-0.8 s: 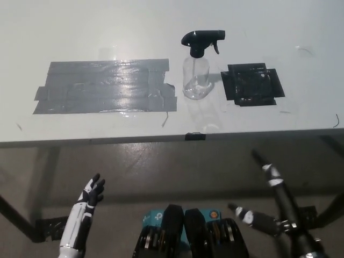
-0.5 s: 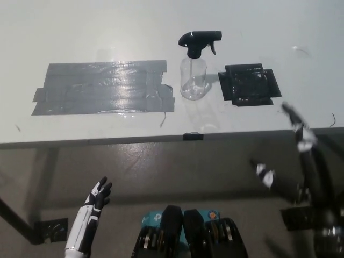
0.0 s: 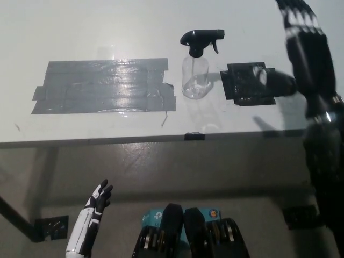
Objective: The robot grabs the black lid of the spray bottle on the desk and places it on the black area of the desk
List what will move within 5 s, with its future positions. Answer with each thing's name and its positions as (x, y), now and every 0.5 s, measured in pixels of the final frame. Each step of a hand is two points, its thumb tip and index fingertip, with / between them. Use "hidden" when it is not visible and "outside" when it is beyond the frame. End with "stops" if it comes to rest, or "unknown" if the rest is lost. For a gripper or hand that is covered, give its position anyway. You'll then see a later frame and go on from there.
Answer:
left robot hand: (110, 193)/(106, 180) (108, 193)/(107, 173) (108, 193)/(107, 173) (107, 189)/(107, 169) (108, 184)/(109, 164) (112, 185)/(110, 161) (114, 184)/(111, 160) (112, 181)/(112, 158) (112, 178)/(112, 155) (113, 177)/(112, 153) (114, 174)/(113, 151)
right robot hand: (250, 69)/(273, 0) (229, 43)/(244, 0) (209, 46)/(219, 0) (210, 49)/(219, 0) (215, 49)/(223, 0) (212, 47)/(220, 0) (209, 45)/(215, 0) (212, 47)/(215, 0) (216, 60)/(218, 0) (209, 60)/(211, 0) (204, 56)/(205, 0)

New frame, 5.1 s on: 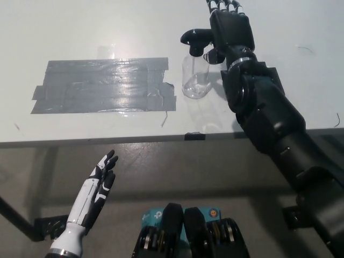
black spray lid with tube: (200, 41) (191, 43) (184, 35) (182, 8) hidden hidden (277, 25) (273, 56) (263, 74) (258, 76) (258, 76)
clear plastic bottle: (196, 75) (191, 75) (187, 75) (187, 75) (190, 74) (191, 74) (194, 74) stops
left robot hand: (114, 174)/(113, 150) (114, 172)/(113, 148) (113, 170)/(112, 147) (113, 170)/(112, 146) (110, 169)/(110, 146) (107, 173)/(107, 151) (105, 178)/(105, 156) (106, 181)/(104, 159) (110, 183)/(101, 158) (113, 174)/(101, 149) (107, 162)/(102, 138)
right robot hand: (204, 56)/(205, 0) (197, 53)/(186, 9) (191, 42)/(174, 9) (193, 13)/(177, 0) outside outside (274, 37)/(269, 9) (263, 61)/(269, 27) (254, 72)/(265, 32) (252, 41)/(271, 12) (251, 45)/(278, 0)

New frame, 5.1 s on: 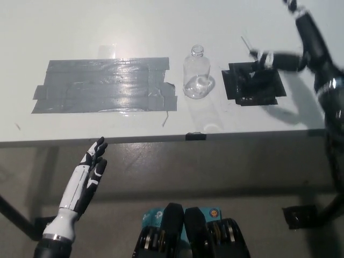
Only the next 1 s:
left robot hand: (105, 160)/(103, 137) (104, 170)/(101, 148) (102, 185)/(99, 165)
right robot hand: (250, 53)/(279, 0) (244, 164)/(269, 117) (235, 188)/(254, 144)

